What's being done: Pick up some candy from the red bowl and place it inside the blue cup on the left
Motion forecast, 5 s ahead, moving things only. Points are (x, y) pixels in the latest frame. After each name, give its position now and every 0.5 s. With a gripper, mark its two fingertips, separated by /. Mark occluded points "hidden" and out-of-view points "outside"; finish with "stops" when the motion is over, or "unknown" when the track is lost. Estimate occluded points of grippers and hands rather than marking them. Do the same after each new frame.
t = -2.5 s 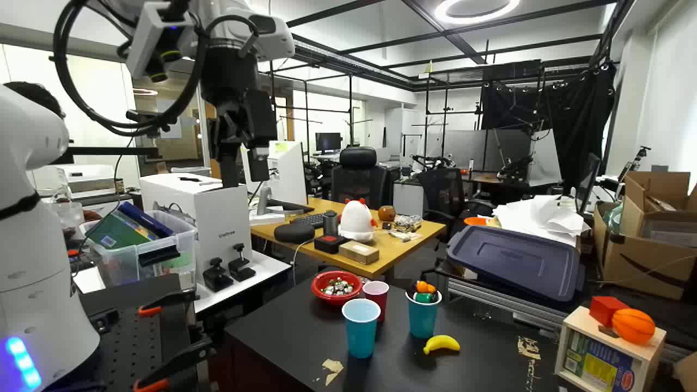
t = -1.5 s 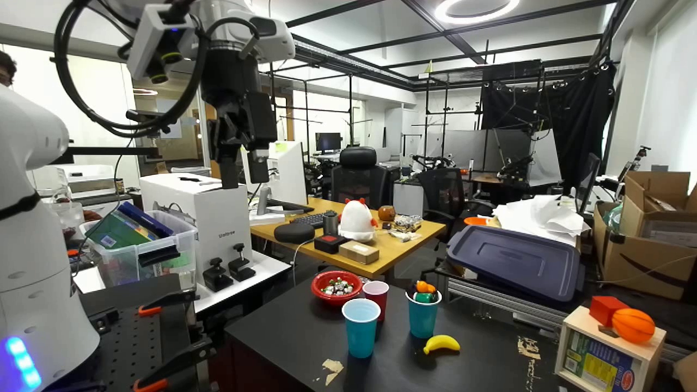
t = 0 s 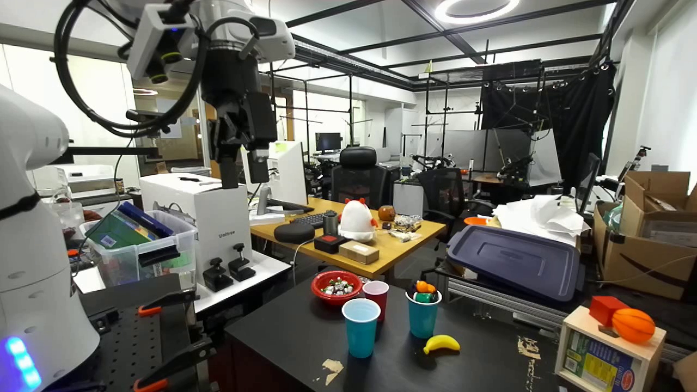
gripper: (263, 182)/(234, 188) (276, 175)/(245, 182) (318, 188)/(283, 191) (326, 208)/(295, 209) (331, 217)/(305, 218) (330, 229)/(308, 227) (337, 239)/(319, 234) (342, 262)/(328, 255) (332, 282)/(323, 271) (333, 287)/(327, 273) (341, 291)/(334, 276)

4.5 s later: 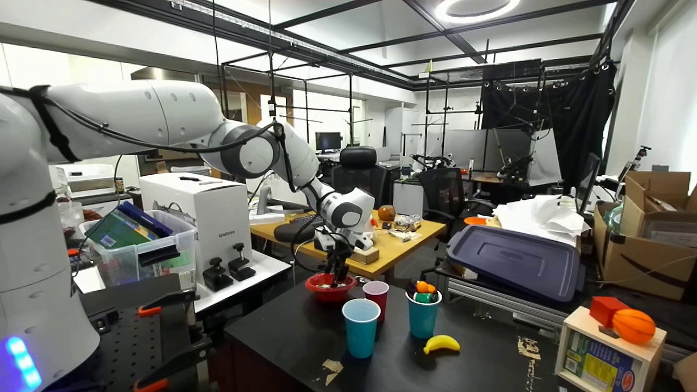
clump of wrapped candies: (333, 287) (332, 289) (334, 292) (334, 292) (334, 292) (332, 293) (328, 293) (325, 293) stops
gripper: (334, 287)/(327, 273) (341, 291)/(334, 275) (341, 274)/(330, 258) (337, 269)/(325, 254) (343, 290)/(329, 275) (328, 300)/(314, 285) (326, 296)/(310, 283) (341, 290)/(323, 280) (336, 296)/(318, 285) (325, 298)/(311, 290) (323, 298)/(318, 296)

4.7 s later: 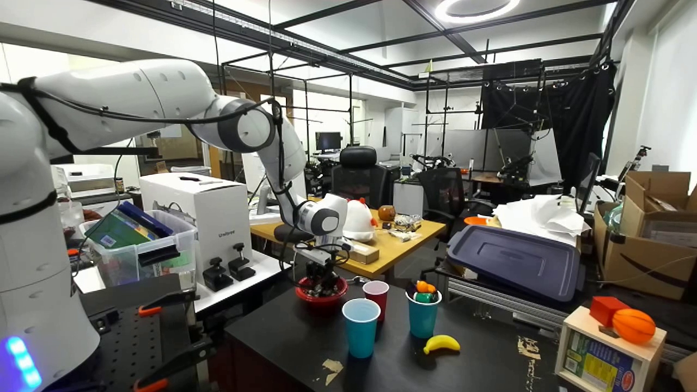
clump of wrapped candies: (320, 294) (320, 291) (320, 275) (324, 260) (342, 254) (353, 272) (346, 291) (350, 297) (356, 307) hidden hidden
gripper: (323, 298)/(314, 293) (324, 298)/(321, 296) (323, 281)/(319, 279) (328, 260)/(324, 258) (352, 256)/(348, 254) (361, 275)/(357, 273) (347, 297)/(344, 294) (354, 305)/(350, 302) (364, 306)/(360, 303) (369, 309)/(356, 300) (367, 297)/(344, 284)

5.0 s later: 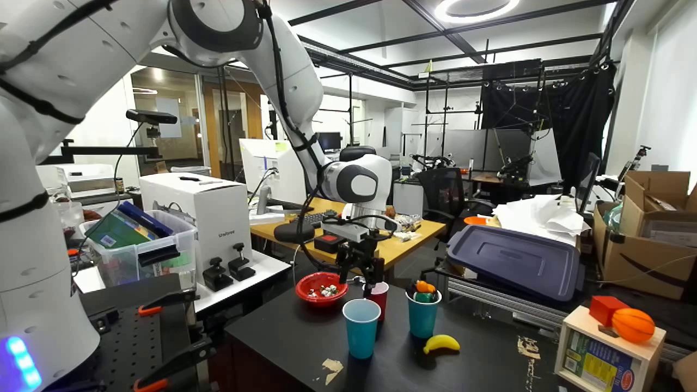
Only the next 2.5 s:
gripper: (367, 297)/(344, 284) (341, 262)/(315, 258) (326, 214)/(299, 214) (332, 184)/(307, 186) (332, 160)/(309, 161) (322, 139)/(303, 140)

